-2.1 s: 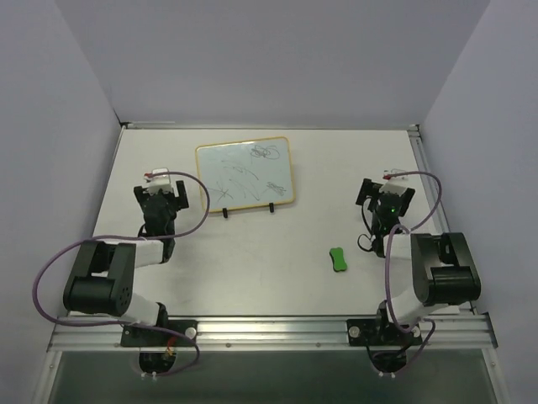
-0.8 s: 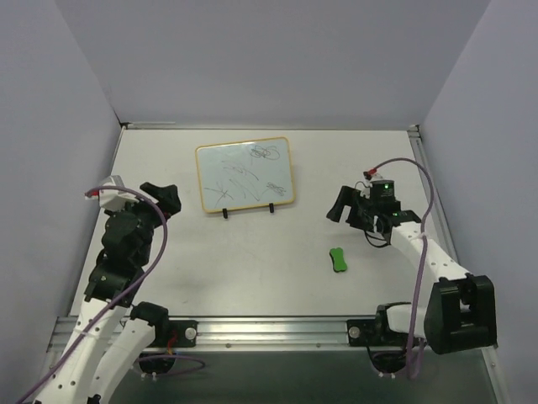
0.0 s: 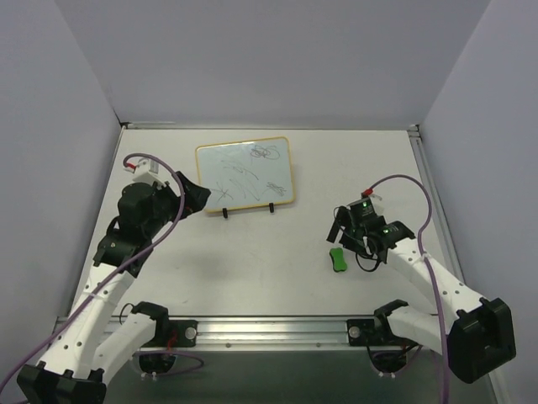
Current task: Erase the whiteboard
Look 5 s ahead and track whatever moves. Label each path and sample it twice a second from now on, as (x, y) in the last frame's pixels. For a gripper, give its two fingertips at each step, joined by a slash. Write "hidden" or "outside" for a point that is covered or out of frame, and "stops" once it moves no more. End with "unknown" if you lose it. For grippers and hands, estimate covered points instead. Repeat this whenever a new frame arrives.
green eraser: (338, 260) (338, 260) (337, 261) (333, 259) (329, 255) (319, 230) (295, 187) hidden hidden hidden hidden
robot's left gripper: (186, 200)/(209, 190) (191, 203)/(214, 192) (194, 198)/(216, 188) (199, 197)/(218, 188) (197, 194)/(215, 184) (181, 191)/(196, 177) (191, 187)/(201, 179) (202, 178)/(208, 173) stops
robot's right gripper: (330, 237)/(351, 246) (325, 246)/(347, 253) (326, 254)/(343, 260) (327, 255)/(336, 258) (324, 252)/(332, 254) (320, 243)/(327, 245) (292, 185)/(298, 185) (271, 169)/(277, 168) (269, 164)/(275, 163) (225, 176)/(231, 174) (257, 172)/(263, 171)

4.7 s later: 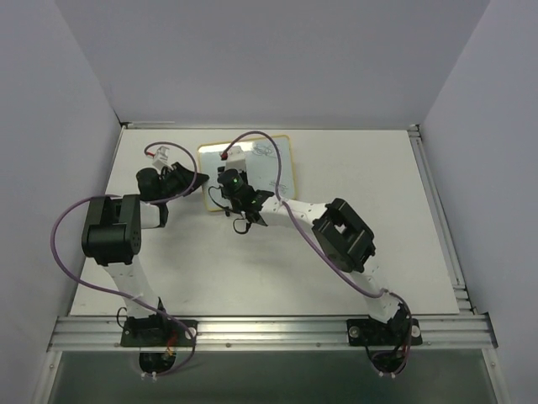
robot's right gripper: (227, 179)/(233, 178) (266, 167)/(272, 167) (224, 185)/(230, 184) (249, 187)/(255, 186) (270, 181)/(276, 180) (239, 187)/(244, 186) (263, 185)/(269, 185) (271, 185)/(276, 185) (244, 196)/(249, 196) (269, 193)/(274, 193) (249, 190)/(254, 190)

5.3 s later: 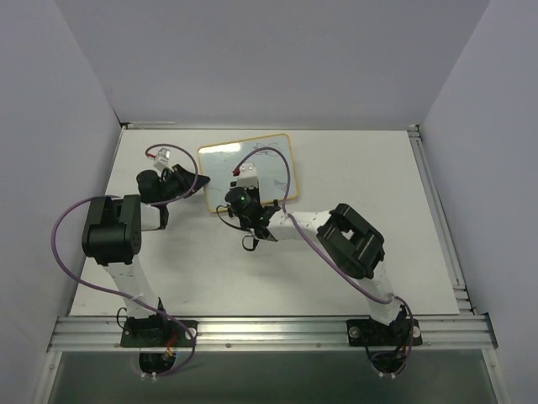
robot's right gripper: (241, 192)/(247, 191) (265, 182)/(271, 182) (281, 178)/(286, 178) (254, 180)/(259, 179) (264, 181)/(269, 181) (287, 180)/(293, 181) (259, 183)/(265, 183) (274, 183)/(279, 183) (293, 179)/(298, 180) (256, 179)/(262, 179) (289, 182)/(294, 183)

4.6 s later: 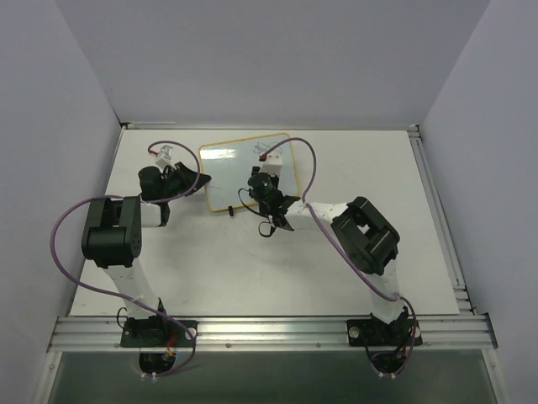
robot's right gripper: (257, 179)/(262, 179) (293, 182)/(298, 183) (280, 164)/(285, 165) (239, 156)/(245, 157) (218, 188)/(223, 187) (214, 204)/(219, 203) (234, 193)/(239, 193) (220, 188)/(226, 187) (225, 185)/(231, 185) (226, 184)/(231, 183) (216, 193)/(221, 192)

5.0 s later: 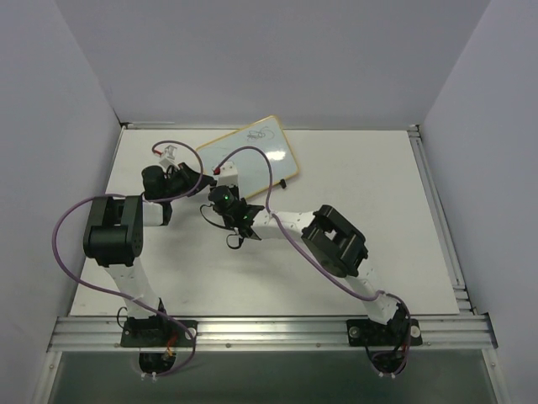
green eraser: hidden hidden hidden hidden (240, 189) hidden hidden (245, 151) (223, 148) (233, 147) hidden
robot's right gripper: (216, 193)/(221, 192) (224, 190)/(229, 189) (230, 187)/(235, 187) (231, 201)/(236, 200) (240, 191)/(245, 191) (226, 189)/(231, 189) (237, 170)/(242, 170) (249, 152)/(254, 152) (210, 151)/(215, 150) (231, 149)/(236, 149) (237, 154)/(242, 154)

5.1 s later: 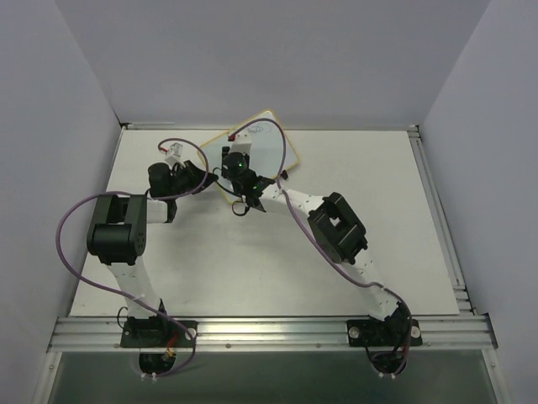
robot's right gripper: (225, 158)/(230, 158) (216, 148)/(221, 148) (236, 129)/(241, 129) (198, 150)/(203, 149) (209, 151)/(214, 149) (221, 144)/(225, 142) (203, 155)/(208, 152) (229, 138)/(234, 135) (265, 124)/(269, 122) (247, 132)/(251, 129) (222, 145)/(226, 141)

